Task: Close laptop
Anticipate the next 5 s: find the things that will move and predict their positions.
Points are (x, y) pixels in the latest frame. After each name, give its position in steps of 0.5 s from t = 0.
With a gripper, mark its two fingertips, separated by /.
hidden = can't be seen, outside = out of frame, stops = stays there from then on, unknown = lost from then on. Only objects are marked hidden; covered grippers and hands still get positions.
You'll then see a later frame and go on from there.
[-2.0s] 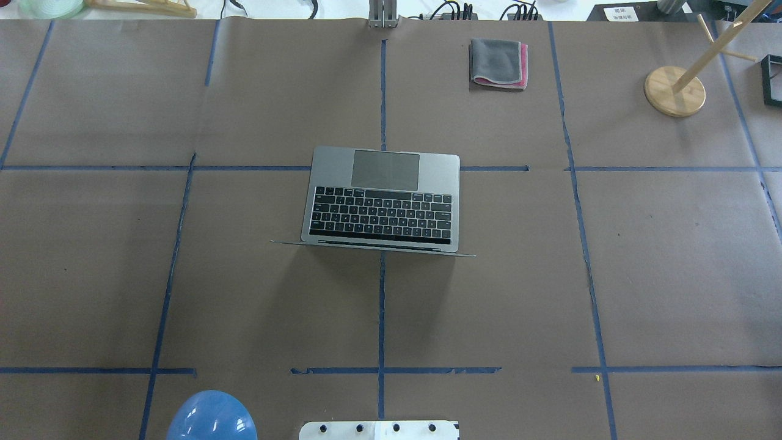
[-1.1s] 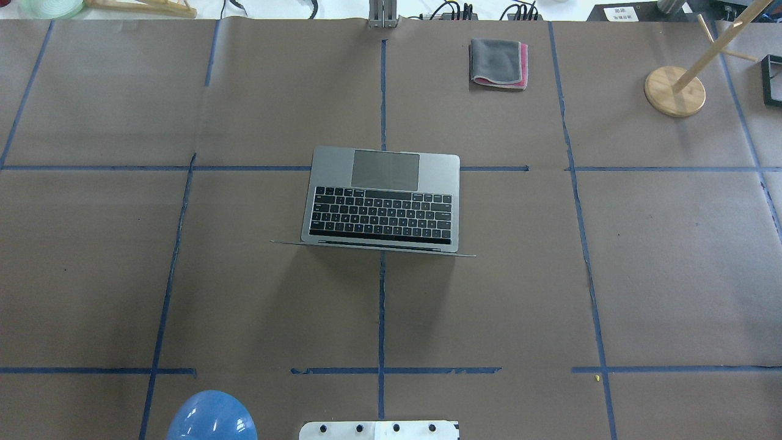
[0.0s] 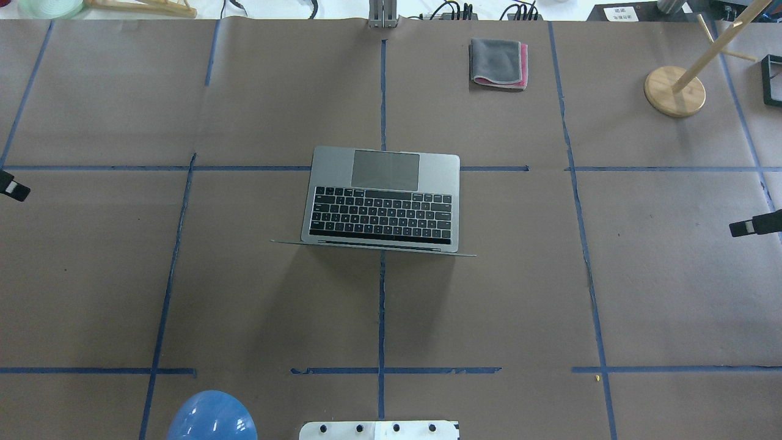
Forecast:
robot's left gripper: outside/(27, 196) (74, 228)/(110, 238) (175, 278)/(208, 284) (249, 303)/(275, 305) (290, 299)/(290, 299) (301, 287)/(301, 287) (299, 256)/(299, 256) (293, 237)/(293, 237) (295, 222)/(295, 222) (295, 206)/(296, 206) (303, 192)/(304, 191)
robot's right gripper: (731, 232)/(761, 227) (654, 262)/(680, 262) (574, 297)/(603, 299) (507, 322)/(530, 322) (460, 301)/(461, 301) (450, 295)/(450, 295) (443, 284)/(443, 284) (444, 254)/(444, 254) (440, 220)/(440, 220) (444, 200)/(444, 200) (448, 180)/(448, 180)

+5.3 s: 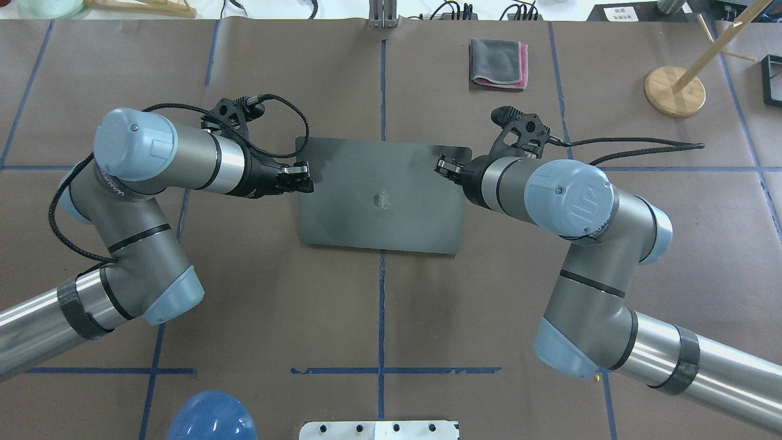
robot's left gripper: (310, 187)/(311, 187) (313, 188)/(313, 188) (311, 188)/(315, 187) (261, 187)/(292, 177) (187, 189)/(225, 189) (82, 149)/(120, 162) outside outside outside outside outside
robot's right gripper: (449, 174)/(449, 174) (448, 179)/(448, 179) (445, 185)/(451, 188) (459, 181)/(495, 193) (532, 186)/(579, 186) (641, 177)/(687, 166) outside outside outside stops

